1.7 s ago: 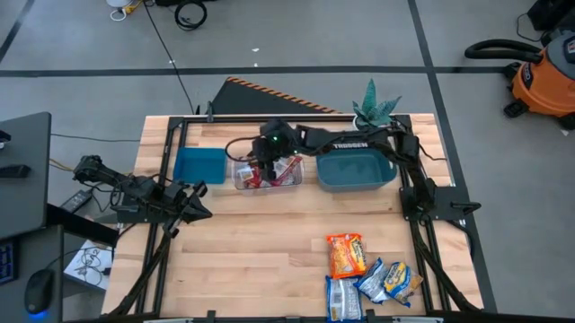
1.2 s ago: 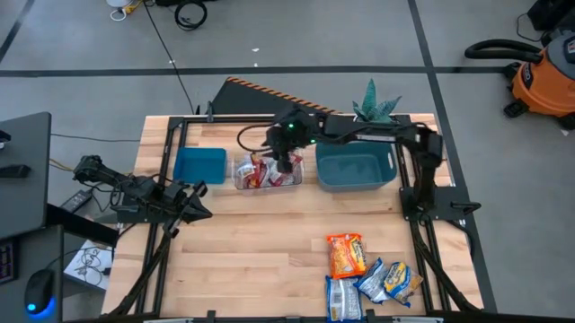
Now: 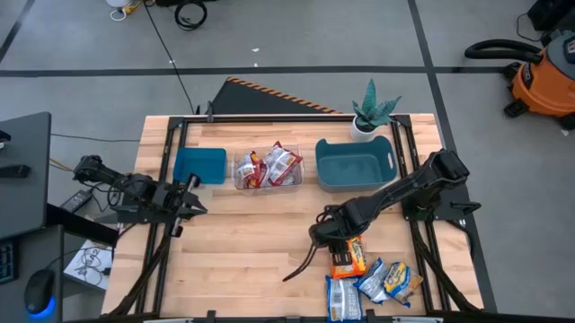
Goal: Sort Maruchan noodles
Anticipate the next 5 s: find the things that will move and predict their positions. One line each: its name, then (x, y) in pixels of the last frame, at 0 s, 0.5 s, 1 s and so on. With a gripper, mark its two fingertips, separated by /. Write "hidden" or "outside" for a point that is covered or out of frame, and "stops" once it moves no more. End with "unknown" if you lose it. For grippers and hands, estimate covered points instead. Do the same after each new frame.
orange noodle packet: (348, 256) (346, 249) (344, 231) (331, 170) (333, 169) (342, 171) (343, 171) hidden (342, 170) stops
robot's right gripper: (332, 248)/(331, 238) (334, 246)/(333, 242) (334, 219)/(333, 219) (339, 153)/(339, 153) (332, 160)/(332, 160) (336, 170)/(337, 169) (343, 165)/(346, 158) (337, 216)/(336, 207) (332, 226)/(334, 218) (338, 227)/(339, 219) (339, 230)/(341, 223)

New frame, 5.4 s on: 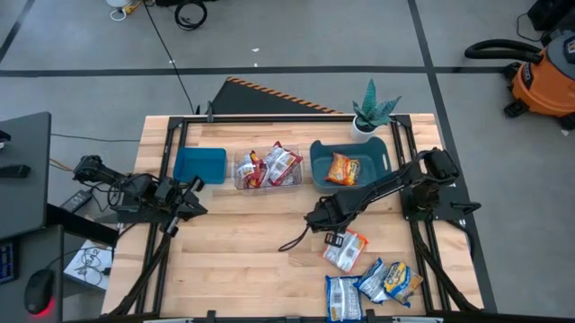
orange noodle packet: (345, 249) (344, 249) (344, 249) (343, 248) (343, 248) (341, 247) (347, 226) (347, 186) (353, 171) (361, 162) (361, 161)
robot's right gripper: (337, 225)/(339, 219) (337, 229)/(341, 219) (356, 235)/(357, 223) (373, 248)/(373, 236) (369, 252)/(368, 240) (366, 249)/(366, 243) (362, 227)/(362, 227) (361, 186)/(362, 186) (369, 150)/(369, 150) (384, 146)/(384, 146) (376, 164)/(376, 162)

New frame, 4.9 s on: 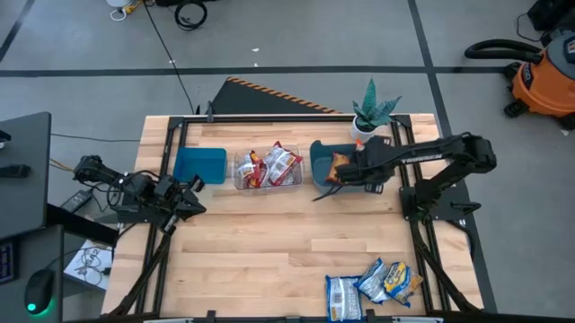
blue and white noodle packet: (375, 282) (375, 282) (375, 282) (375, 282) (375, 282) (375, 282) (375, 282) (372, 275) hidden hidden (298, 205)
robot's left gripper: (204, 209)/(203, 210) (204, 209)/(203, 210) (204, 202)/(203, 203) (206, 188)/(205, 190) (216, 195)/(215, 196) (234, 201)/(233, 207) (239, 204)/(238, 213) (239, 204)/(238, 213) (246, 203)/(246, 212) (266, 208)/(266, 224) (272, 200)/(277, 219)
robot's right gripper: (379, 161)/(380, 159) (355, 174)/(356, 169) (337, 201)/(338, 195) (345, 232)/(345, 225) (353, 263)/(351, 256) (354, 292)/(351, 281) (359, 291)/(356, 282) (356, 272)/(356, 272) (340, 241)/(340, 240) (312, 214)/(312, 213) (294, 193)/(294, 193)

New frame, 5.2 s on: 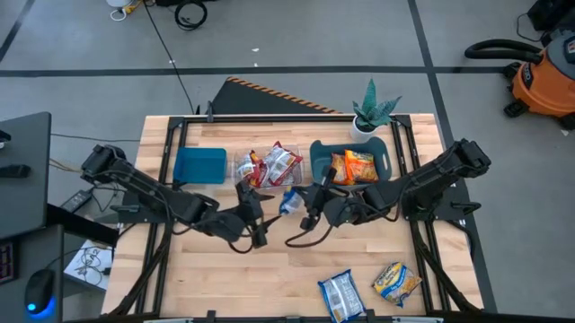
blue and white noodle packet: (293, 201) (292, 199) (296, 194) (296, 194) (296, 198) (293, 203) (287, 208) (275, 215) (273, 212) stops
robot's left gripper: (275, 199)/(281, 217) (279, 193)/(287, 213) (284, 191)/(292, 209) (284, 193)/(291, 212) (285, 198)/(290, 213) (282, 199)/(285, 208) (282, 199)/(284, 208) (277, 215)/(279, 224) (280, 208)/(284, 222) (281, 206)/(284, 218) (278, 211)/(278, 213)
robot's right gripper: (293, 187)/(294, 187) (292, 185)/(292, 185) (285, 198)/(285, 198) (282, 197)/(282, 196) (282, 207)/(282, 206) (283, 215)/(284, 210) (290, 212)/(290, 205) (311, 215)/(313, 199) (315, 221)/(318, 206) stops

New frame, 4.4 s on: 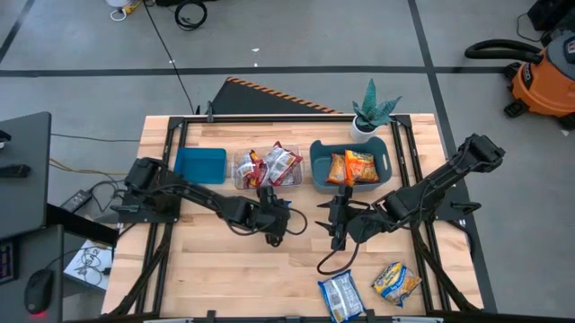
blue and white noodle packet: (274, 214) (271, 213) (268, 212) (238, 199) (201, 172) (198, 166) (208, 165) (208, 170) stops
robot's left gripper: (282, 204)/(285, 218) (278, 209)/(279, 213) (274, 215)/(275, 216) (242, 195)/(242, 195) (212, 161)/(212, 161) (201, 151)/(201, 151) (208, 155)/(208, 155) (206, 154)/(206, 154) (207, 156)/(208, 156) (206, 154)/(214, 152) (240, 150)/(244, 156)
robot's right gripper: (315, 221)/(318, 206) (315, 221)/(317, 206) (315, 221)/(317, 206) (315, 222)/(317, 208) (313, 223)/(315, 208) (312, 222)/(313, 207) (303, 219)/(302, 204) (306, 229)/(302, 214) (311, 234)/(306, 220) (310, 234)/(306, 219) (319, 221)/(315, 208)

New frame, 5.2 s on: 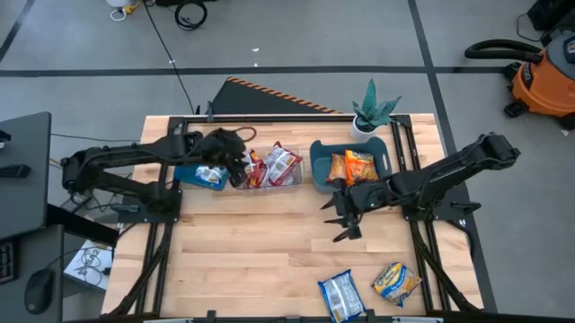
blue and white noodle packet: (341, 296) (341, 296) (341, 296) (341, 296) (341, 296) (341, 296) (340, 292) (333, 272) (319, 246) (303, 230) (302, 231)
robot's left gripper: (246, 156)/(249, 163) (260, 191)/(261, 199) (265, 217)/(265, 226) (268, 236)/(268, 245) (273, 240)/(273, 249) (272, 241)/(272, 250) (272, 241)/(273, 250) (287, 238)/(289, 248) (293, 226)/(298, 241) (291, 219)/(298, 234) (293, 219)/(299, 233)
robot's right gripper: (323, 222)/(320, 209) (338, 251)/(333, 240) (348, 276)/(342, 264) (351, 271)/(348, 262) (346, 262)/(346, 261) (346, 268)/(344, 262) (343, 266)/(342, 263) (328, 245)/(328, 245) (312, 229)/(312, 229) (312, 217)/(312, 217) (308, 220)/(308, 219)

